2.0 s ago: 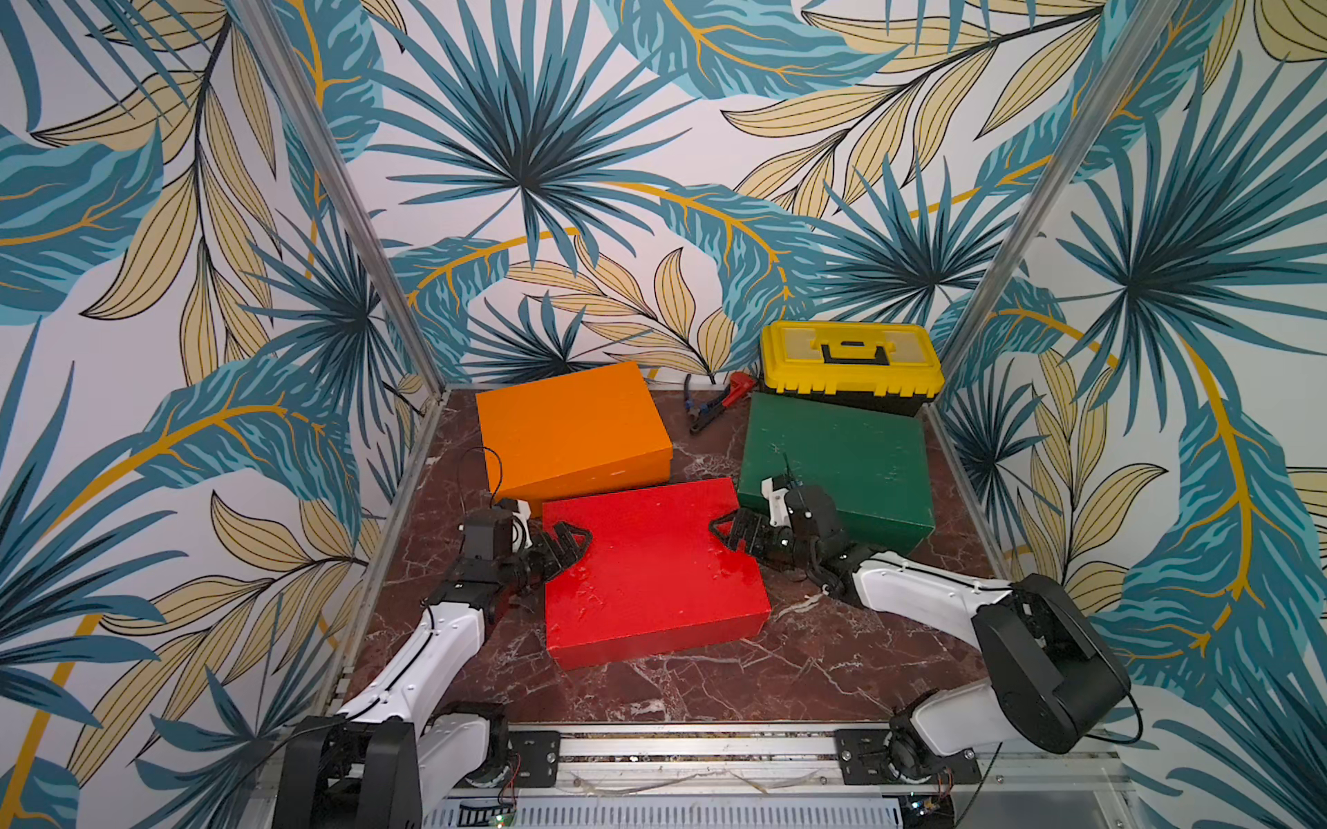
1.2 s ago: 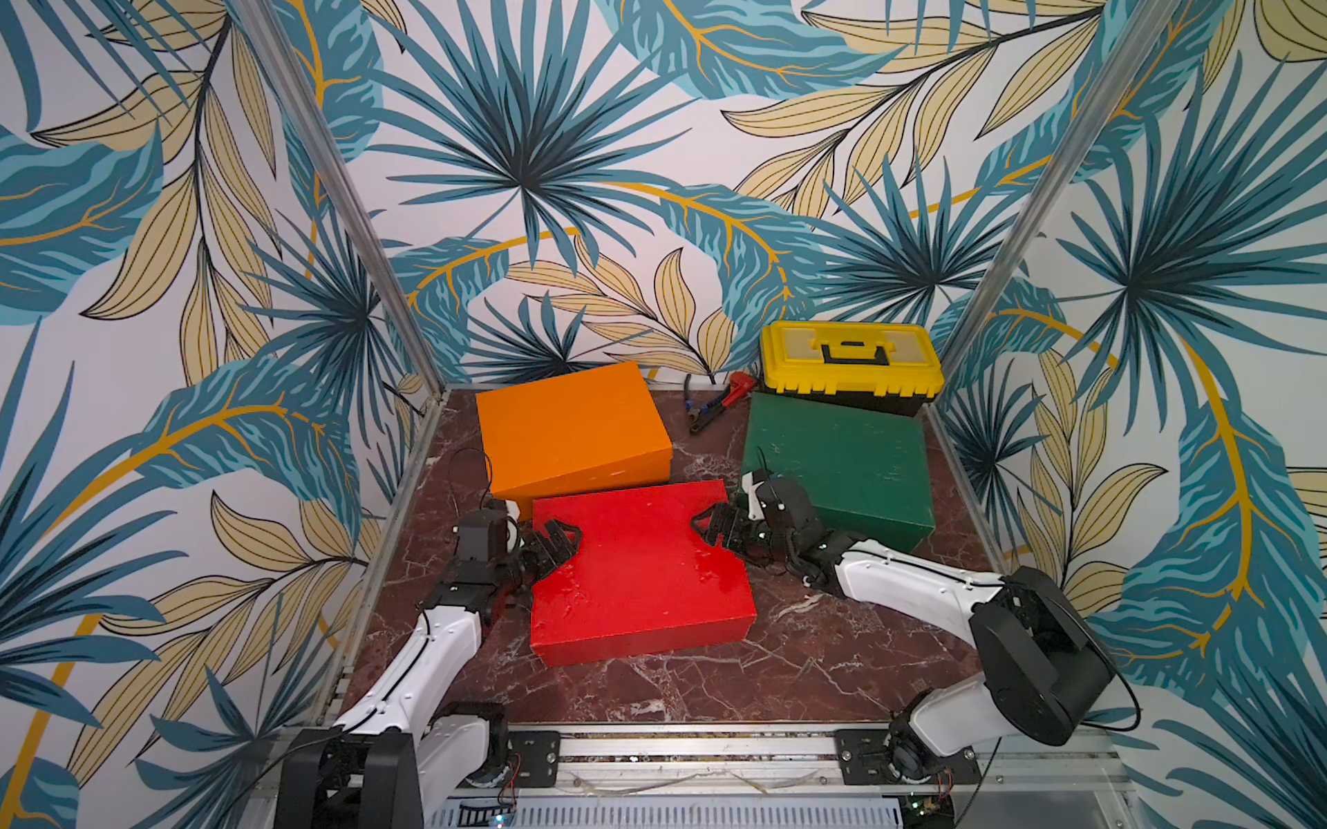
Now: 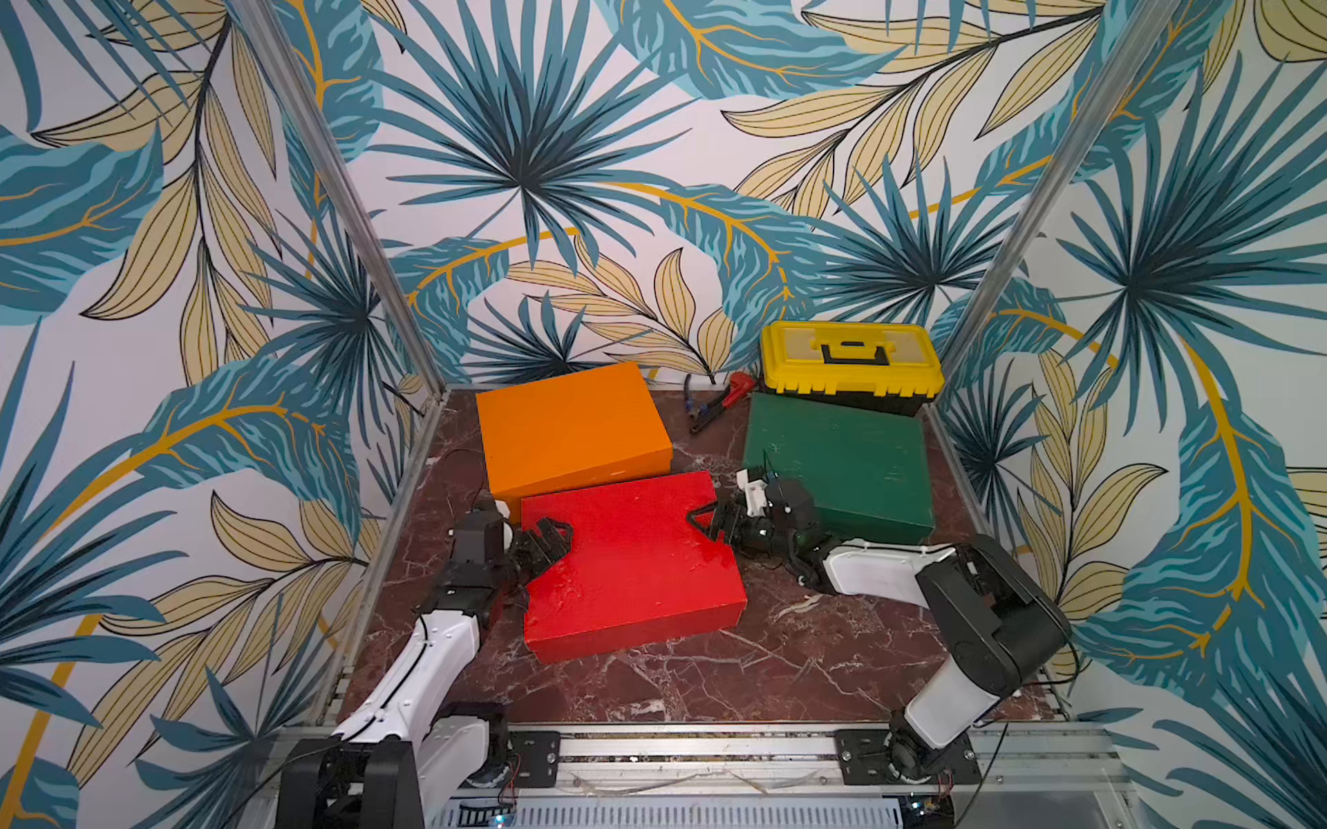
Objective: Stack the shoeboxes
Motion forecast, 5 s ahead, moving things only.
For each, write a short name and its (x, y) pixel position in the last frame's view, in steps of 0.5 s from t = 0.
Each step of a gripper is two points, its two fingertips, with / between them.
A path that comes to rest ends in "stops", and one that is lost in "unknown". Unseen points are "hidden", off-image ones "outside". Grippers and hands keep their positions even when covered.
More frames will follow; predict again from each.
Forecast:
red shoebox: (630, 564) (624, 568) (617, 575) (611, 578) (610, 572) (599, 518) (591, 454) (581, 417) (574, 417) stops
robot's left gripper: (538, 560)/(573, 530) (532, 564)/(568, 533) (523, 573)/(560, 539) (518, 581)/(558, 546) (510, 567)/(552, 530) (488, 520)/(534, 480) (480, 469)/(523, 425) (476, 423)/(517, 382) (479, 412)/(520, 377) (484, 402)/(521, 368) (485, 399)/(519, 364)
robot's right gripper: (687, 518)/(712, 533) (680, 519)/(705, 533) (670, 520)/(698, 535) (669, 522)/(699, 536) (667, 501)/(699, 516) (657, 438)/(689, 455) (643, 357)/(675, 378) (629, 317)/(657, 342) (623, 334)/(648, 359) (625, 332)/(651, 354) (624, 344)/(654, 361)

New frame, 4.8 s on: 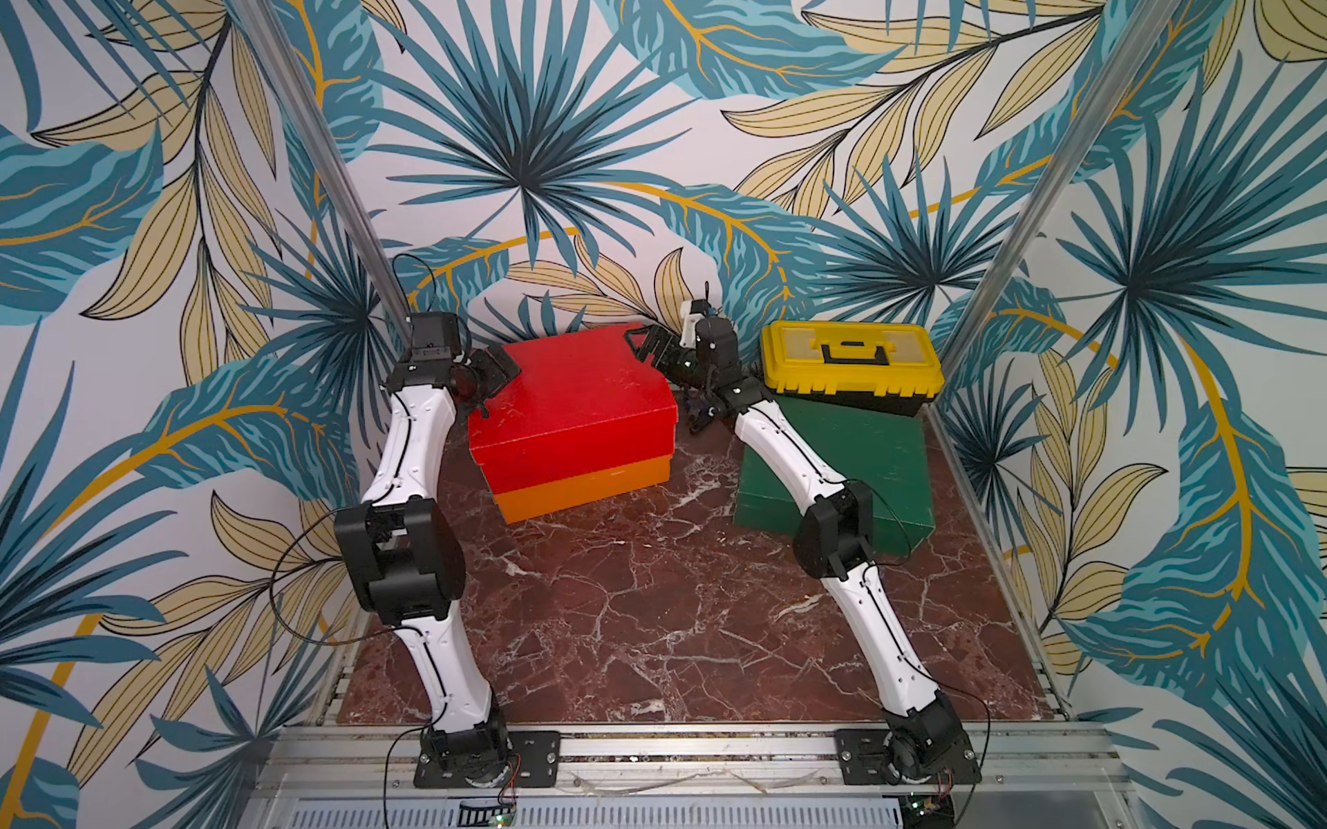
robot's left gripper: (484, 400)/(520, 365) (489, 399)/(522, 364) (498, 405)/(528, 370) (494, 411)/(520, 372) (449, 423)/(479, 378) (495, 470)/(540, 435) (597, 495)/(648, 478) (629, 471)/(676, 455) (612, 461)/(658, 443) (600, 450)/(646, 431) (564, 465)/(611, 444)
robot's right gripper: (624, 335)/(651, 355) (628, 357)/(661, 372) (639, 363)/(673, 376) (656, 363)/(689, 378) (675, 367)/(711, 382) (670, 371)/(698, 385) (634, 379)/(660, 391) (658, 381)/(684, 396) (707, 379)/(733, 394) stops

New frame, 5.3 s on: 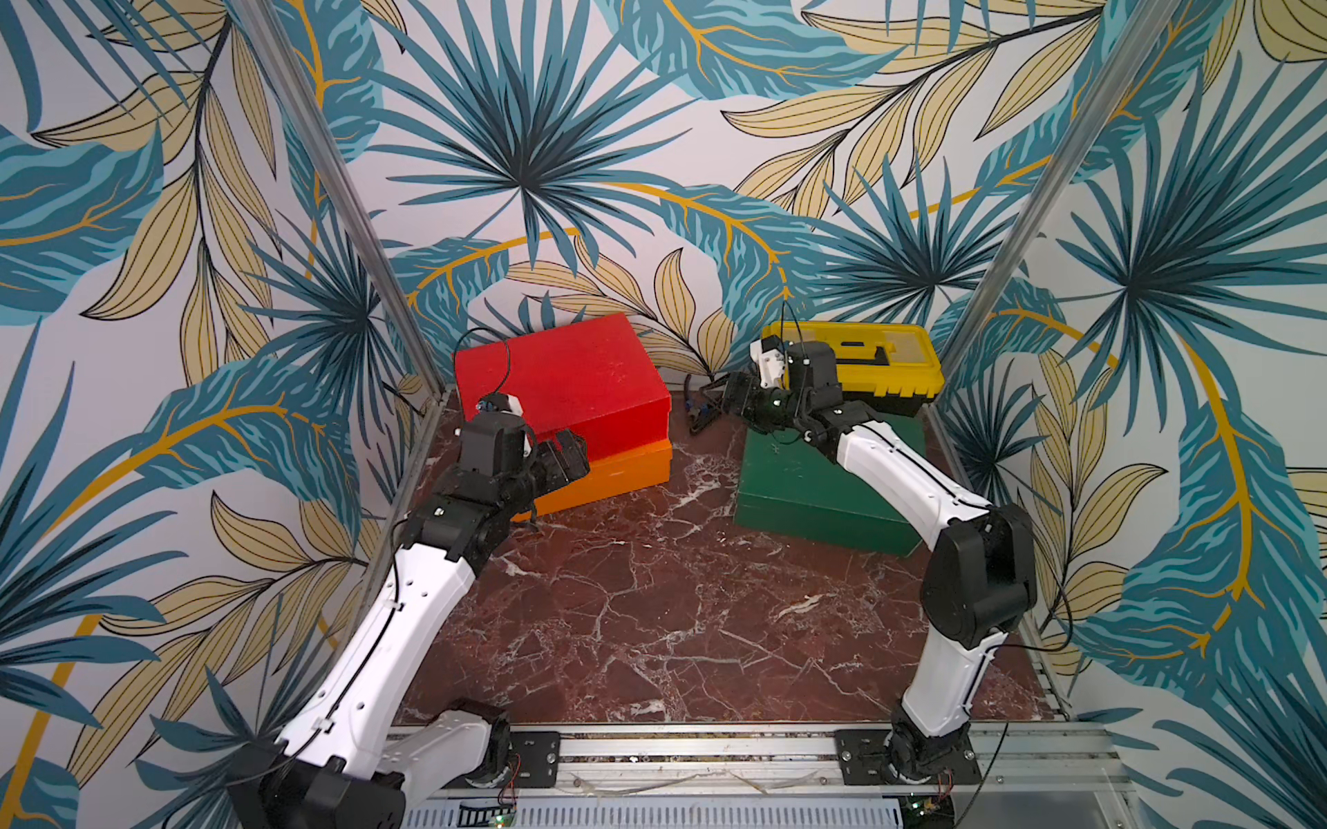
robot's left gripper: (530, 465)/(581, 442) (436, 479)/(483, 439) (464, 477)/(503, 438) (470, 469)/(508, 432) (445, 468)/(487, 430) (435, 451)/(468, 412) (474, 450)/(507, 414) (478, 452)/(512, 417) (476, 459)/(510, 423) (480, 461)/(514, 425) (465, 464)/(496, 425)
robot's right gripper: (701, 391)/(727, 407) (655, 382)/(681, 395) (640, 393)/(667, 405) (638, 403)/(663, 413) (646, 414)/(675, 423) (645, 375)/(674, 387) (631, 387)/(657, 398) (637, 392)/(663, 402) (636, 395)/(661, 405) (634, 390)/(660, 401) (643, 392)/(671, 404)

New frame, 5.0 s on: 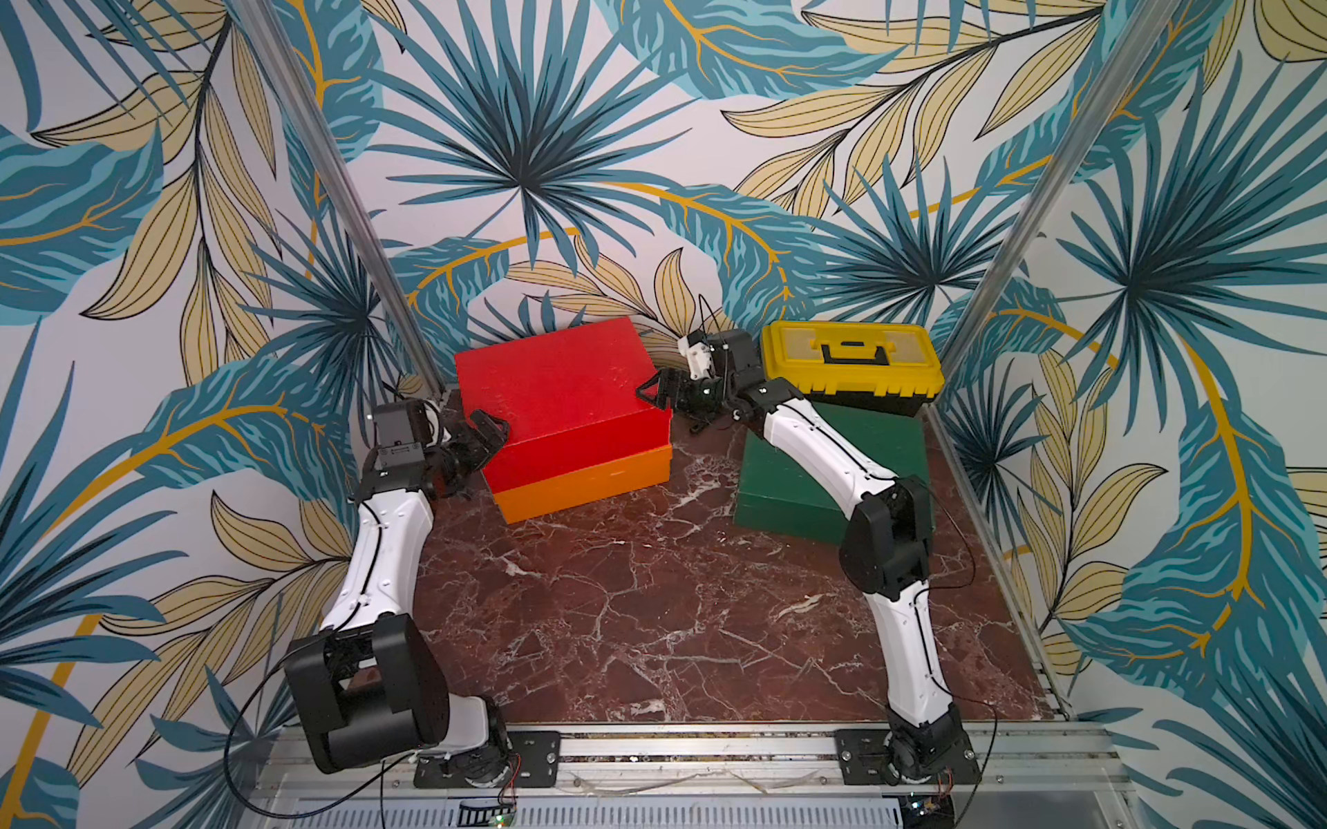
green shoebox: (836, 473) (836, 473) (836, 473) (836, 473) (836, 473) (837, 474) (839, 480) (820, 505) (767, 528) (731, 545) (726, 551)
robot's left gripper: (470, 462)/(502, 425) (429, 460)/(466, 420) (638, 503)/(690, 497) (693, 500)/(745, 495) (707, 482)/(756, 475) (729, 473)/(775, 465) (747, 488)/(795, 482) (724, 518)/(776, 513) (670, 572)/(723, 558) (633, 604)/(685, 583) (604, 602)/(656, 586)
robot's right gripper: (640, 391)/(667, 403) (713, 383)/(741, 398) (878, 448)/(917, 481) (928, 508)/(966, 554) (924, 500)/(950, 544) (923, 488)/(945, 530) (917, 507)/(933, 544) (895, 542)/(915, 577) (837, 549)/(866, 576) (802, 559)/(835, 579) (812, 532)/(860, 552)

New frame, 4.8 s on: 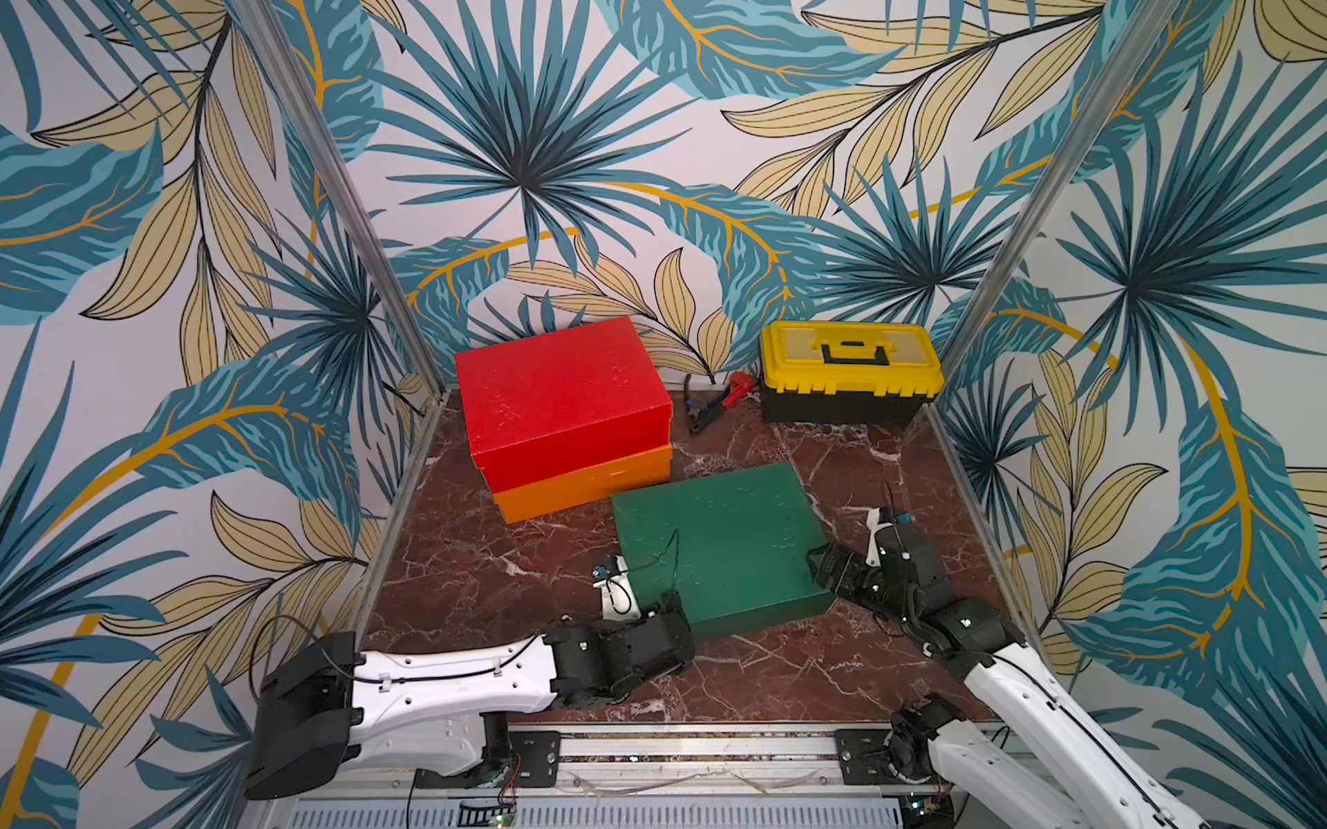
green shoebox: (724, 551) (728, 550) (732, 549) (738, 542) (745, 535) (751, 531) (751, 529) (749, 533) (737, 542) stops
robot's left gripper: (622, 613)/(674, 594) (590, 582)/(636, 562) (619, 573)/(663, 554) (632, 567)/(671, 547) (641, 553)/(676, 535) (654, 544)/(686, 525) (655, 544)/(686, 524) (653, 544)/(683, 526) (640, 545)/(673, 528) (633, 546)/(667, 529) (639, 555)/(672, 538)
robot's right gripper: (810, 555)/(852, 575) (815, 510)/(860, 531) (791, 501)/(819, 523) (806, 504)/(833, 534) (810, 503)/(834, 533) (818, 498)/(843, 527) (813, 494)/(837, 519) (806, 505)/(835, 529) (787, 520)/(819, 542) (778, 529)/(816, 550) (787, 526)/(828, 551)

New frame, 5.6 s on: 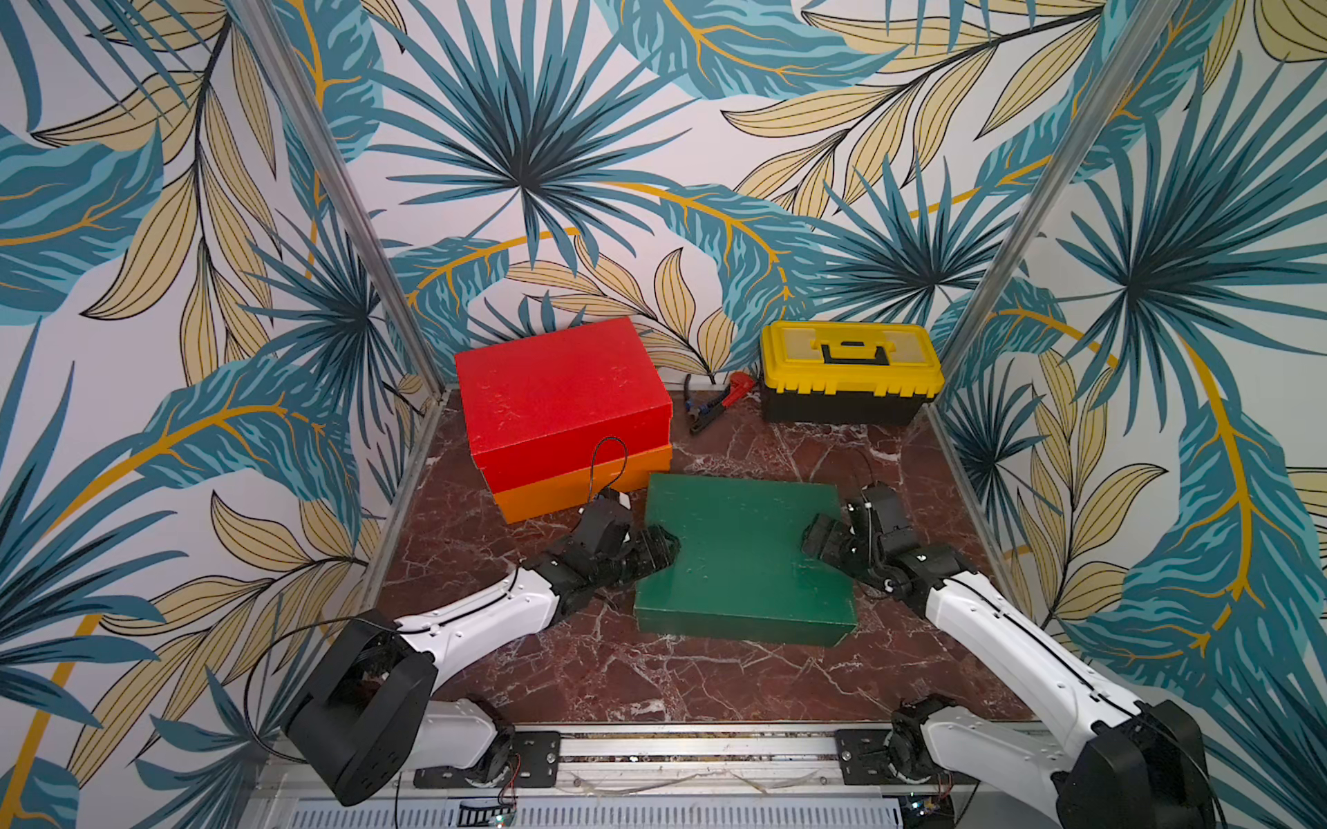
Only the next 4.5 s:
green shoebox: (744, 555) (741, 548) (737, 537) (740, 531) (740, 524) (740, 520) (740, 520) (740, 523) (724, 536) (703, 551)
robot's left gripper: (643, 559)/(677, 543) (636, 554)/(671, 537) (631, 540)/(672, 519) (637, 532)/(678, 511) (637, 531)/(679, 510) (636, 530)/(678, 510) (636, 530)/(678, 509) (635, 536)/(678, 516) (622, 545)/(666, 525) (602, 568)/(645, 547)
robot's right gripper: (808, 534)/(856, 558) (802, 526)/(842, 552) (788, 512)/(821, 538) (789, 515)/(832, 539) (785, 502)/(828, 523) (785, 499)/(829, 520) (788, 500)/(831, 521) (789, 500)/(829, 523) (771, 508)/(815, 528) (763, 522)/(805, 544)

